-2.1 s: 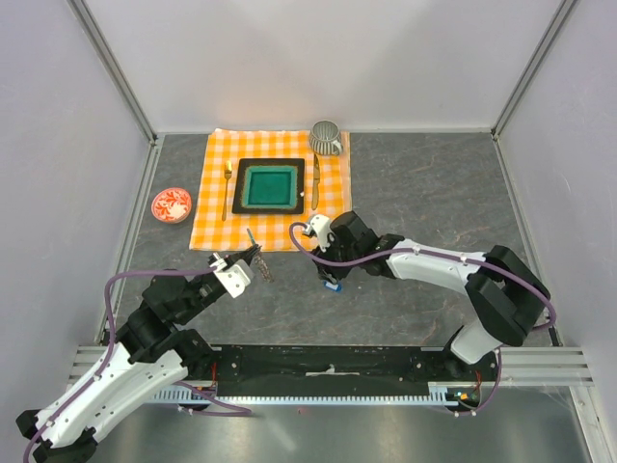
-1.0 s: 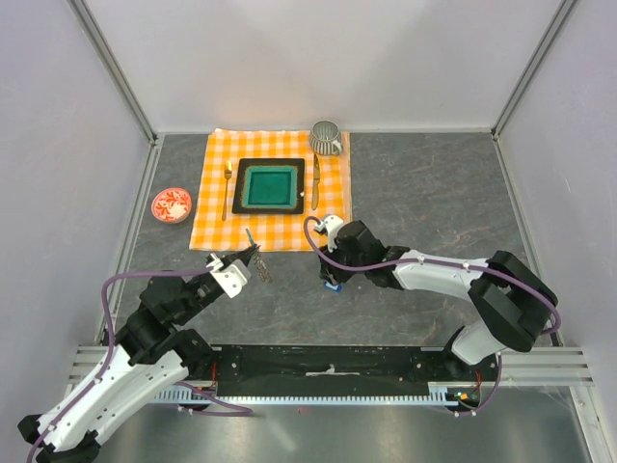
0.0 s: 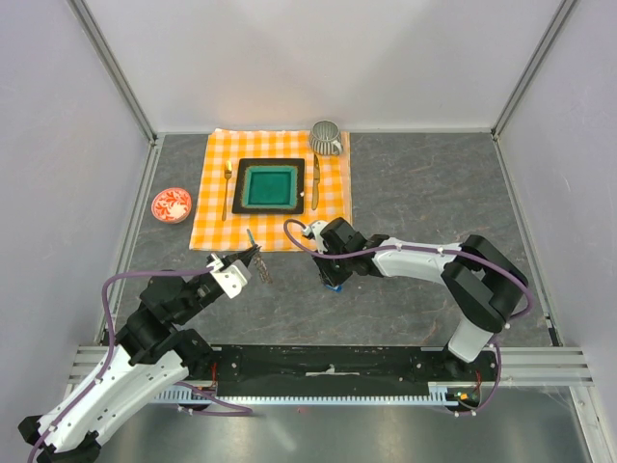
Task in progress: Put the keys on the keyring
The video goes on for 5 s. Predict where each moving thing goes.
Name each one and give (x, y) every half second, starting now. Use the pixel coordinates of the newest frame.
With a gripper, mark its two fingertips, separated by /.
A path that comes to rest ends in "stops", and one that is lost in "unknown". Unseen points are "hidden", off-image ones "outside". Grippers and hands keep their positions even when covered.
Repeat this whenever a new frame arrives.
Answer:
keyring with blue handle: (260, 259) (260, 259) (261, 260) (263, 261) (264, 263) (264, 263) (265, 263) (265, 264) (265, 264) (268, 267) (293, 275)
key with blue tag: (331, 286) (331, 286) (331, 286) (331, 286) (332, 287) (334, 290) (336, 290) (337, 290) (337, 289) (331, 279) (337, 259)
robot's left gripper: (260, 246)/(260, 246) (260, 246)/(260, 246) (260, 246)/(260, 246) (262, 248)/(262, 248) (265, 250)/(265, 250) (264, 249)/(264, 249) (264, 249)/(264, 249) (265, 250)/(265, 250) (265, 250)/(265, 250) (268, 252)/(268, 252) (293, 260)/(293, 260)
robot's right gripper: (325, 281)/(328, 278) (325, 280)/(327, 278) (324, 279)/(325, 278) (327, 275)/(327, 275) (328, 282)/(328, 282) (328, 283)/(330, 281) (329, 285)/(332, 281) (330, 286)/(332, 283) (333, 285)/(333, 285) (331, 275)/(331, 275) (341, 252)/(341, 252)

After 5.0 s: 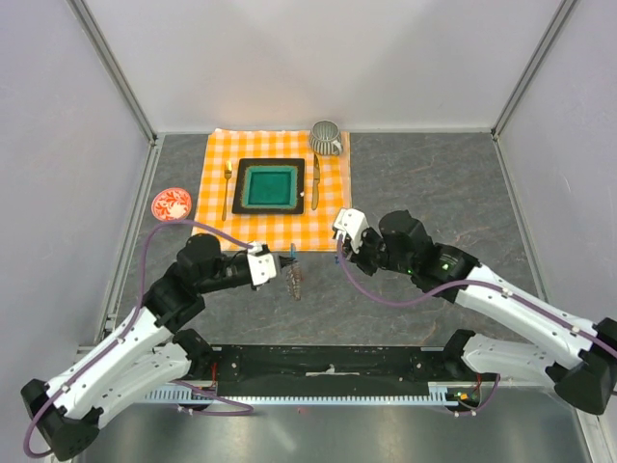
keyring with blue handle: (295, 276) (313, 278) (319, 279) (320, 279) (321, 280) (321, 281) (320, 281) (320, 281) stops
key with blue tag: (337, 258) (336, 263) (333, 270) (330, 273) (328, 274) stops
robot's left gripper: (295, 260)/(295, 260) (316, 265)/(316, 265) (319, 266)/(319, 266) (321, 267)/(321, 267) (322, 270)/(322, 270) stops
robot's right gripper: (342, 252)/(342, 252) (341, 260)/(341, 260) (333, 267)/(333, 267) (331, 270)/(331, 270) (330, 270)/(330, 270) (329, 271)/(329, 271) (329, 271)/(329, 271) (330, 271)/(330, 271) (330, 274)/(330, 274) (328, 277)/(328, 277) (332, 272)/(332, 272)

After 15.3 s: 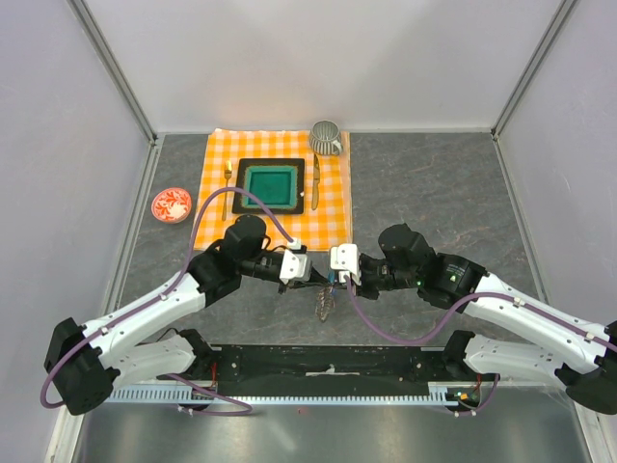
robot's right gripper: (334, 284)/(334, 284) (336, 283)/(336, 283) (335, 282)/(336, 281) (336, 279)/(340, 260) (336, 284)/(339, 270) (335, 282)/(337, 271) (336, 277)/(338, 267) (336, 277)/(338, 267) (335, 275)/(335, 275) stops

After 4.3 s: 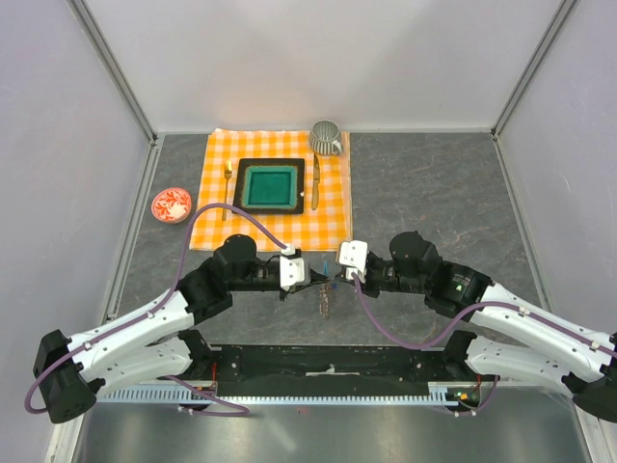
key with red tag: (326, 287) (329, 285) hidden hidden hidden hidden hidden hidden (315, 294) (321, 290) (326, 286)

